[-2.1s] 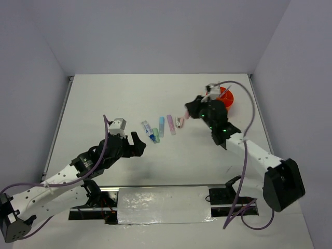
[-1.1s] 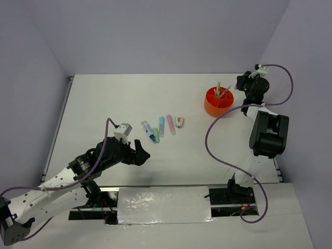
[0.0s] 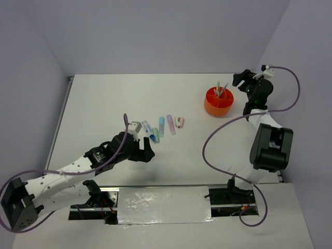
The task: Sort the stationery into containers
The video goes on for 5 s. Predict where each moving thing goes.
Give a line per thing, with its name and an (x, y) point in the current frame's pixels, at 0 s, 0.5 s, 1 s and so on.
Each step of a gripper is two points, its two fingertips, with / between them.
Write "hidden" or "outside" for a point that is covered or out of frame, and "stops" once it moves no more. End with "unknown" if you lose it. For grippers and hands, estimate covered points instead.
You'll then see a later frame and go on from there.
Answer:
green highlighter: (156, 135) (156, 135) (156, 135) hidden hidden hidden hidden (172, 137) hidden (191, 126) hidden
blue highlighter: (161, 127) hidden hidden hidden hidden hidden (190, 147) stops
robot's left gripper: (139, 151)/(154, 153) (157, 135)/(170, 136) (156, 135)/(167, 135) (154, 135)/(165, 135) (153, 137)/(164, 137) (156, 138)/(162, 138) (159, 142)/(161, 142) (173, 142)/(175, 142) (179, 141)/(181, 142) (167, 136)/(182, 141) (146, 144)/(162, 148)
robot's right gripper: (235, 74)/(246, 78) (224, 82)/(238, 91) (213, 107)/(225, 112) (211, 111)/(223, 115) (211, 111)/(223, 115) (210, 112)/(222, 115) (209, 113)/(220, 116) (185, 128)/(196, 130) (173, 132)/(181, 134) (193, 116)/(197, 118) (243, 82)/(246, 87)

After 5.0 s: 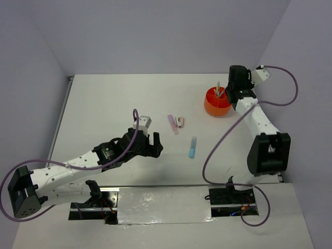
clear bottle with blue cap: hidden (145, 134) (145, 134) (145, 134) (145, 134) (145, 134) (144, 133) (144, 133) (145, 132) (150, 128) (150, 130)
robot's left gripper: (146, 143)/(162, 147) (145, 147)/(161, 152) (144, 146)/(160, 151) (143, 145)/(159, 150) (136, 142)/(153, 144) (126, 141)/(143, 139) (132, 136)/(148, 133) (135, 132)/(149, 129) (139, 132)/(145, 130) (146, 124)/(151, 120) (144, 127)/(149, 122)
robot's right gripper: (242, 82)/(245, 86) (245, 84)/(248, 88) (238, 85)/(241, 89) (234, 88)/(239, 93) (233, 87)/(242, 96) (229, 85)/(239, 95) (197, 111)/(212, 116) (189, 125)/(203, 127) (181, 133)/(193, 132) (162, 142)/(170, 137) (154, 138)/(160, 134)

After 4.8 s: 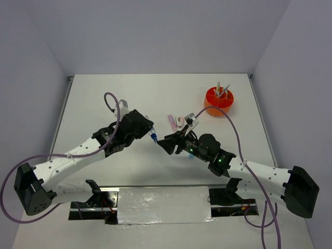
clear bottle with blue cap: (151, 130) (149, 131) (148, 131) (154, 125) (162, 138) (166, 154) (168, 162) (169, 156) (167, 150) (169, 145) (170, 142)
robot's left gripper: (147, 126)/(152, 122) (145, 128)/(150, 124) (145, 129)/(150, 124) (138, 131)/(152, 122) (132, 123)/(149, 126) (157, 144)/(163, 160) (165, 160)/(165, 167) (165, 158)/(165, 166) (166, 151)/(167, 158) (166, 144)/(167, 151) (169, 146)/(170, 152)
robot's right gripper: (158, 141)/(164, 136) (151, 140)/(157, 135) (147, 140)/(152, 137) (151, 137)/(153, 135) (168, 145)/(170, 142) (171, 164)/(172, 160) (175, 164)/(175, 160) (172, 170)/(171, 150) (170, 140)/(173, 133) (171, 140)/(174, 132) (170, 138)/(171, 135)

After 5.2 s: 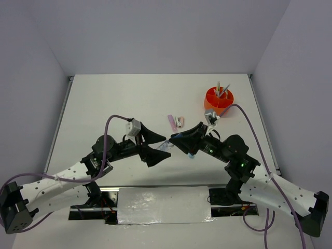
clear bottle with blue cap: (170, 143) (192, 94) (200, 79) (209, 82) (213, 84) (212, 88) (212, 93) stops
robot's left gripper: (166, 138)/(170, 153) (128, 136)/(146, 140) (124, 142)/(139, 150) (126, 144)/(141, 153) (126, 144)/(141, 154) (126, 144)/(141, 154) (126, 144)/(141, 153) (123, 144)/(140, 148) (165, 141)/(181, 145) (183, 149)/(196, 154) (187, 150)/(193, 153)
robot's right gripper: (170, 137)/(171, 134) (199, 78)/(204, 78) (199, 67)/(203, 66) (211, 76)/(215, 75) (213, 75)/(217, 75) (213, 79)/(217, 78) (205, 81)/(221, 80) (210, 66)/(230, 68) (215, 111)/(234, 117) (217, 112)/(235, 118) (215, 114)/(233, 119)

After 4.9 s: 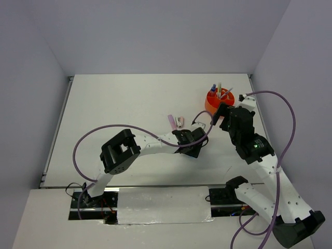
blue highlighter: (192, 147) hidden hidden hidden (205, 101) (207, 100) (210, 97) (213, 96) (212, 97) (211, 99) (211, 101)
robot's left gripper: (186, 150)/(195, 154) (187, 152)/(191, 154) (175, 158)/(178, 160) (182, 153)/(186, 155) (168, 147)/(183, 155) (155, 146)/(171, 153) (154, 149)/(169, 158) (153, 146)/(167, 154) (150, 142)/(165, 149) (160, 128)/(176, 127) (165, 131)/(178, 131)
robot's right gripper: (215, 114)/(234, 119) (215, 120)/(231, 126) (197, 134)/(208, 140) (184, 140)/(188, 142) (194, 116)/(196, 117) (206, 85)/(209, 85) (205, 81)/(207, 80) (207, 87)/(209, 85) (203, 88)/(210, 85) (200, 96)/(218, 95) (199, 118)/(216, 118)

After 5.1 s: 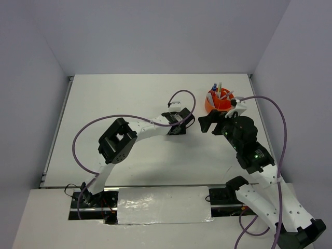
purple highlighter: hidden hidden hidden (159, 144) (160, 143) hidden hidden hidden hidden (210, 98) (210, 98)
robot's left gripper: (166, 131)/(179, 131) (167, 130)/(172, 129) (152, 147)/(157, 148) (155, 149)/(159, 151) (151, 146)/(164, 153) (142, 152)/(155, 159) (141, 156)/(155, 163) (141, 156)/(155, 163) (139, 153)/(154, 158) (165, 130)/(181, 131) (175, 125)/(189, 127)
robot's right gripper: (199, 118)/(216, 117) (195, 121)/(211, 120) (184, 125)/(196, 126) (159, 133)/(170, 135) (158, 133)/(160, 133) (208, 78)/(212, 78) (210, 82)/(213, 82) (210, 89)/(214, 88) (206, 82)/(223, 81) (208, 98)/(226, 102) (206, 109)/(223, 112)

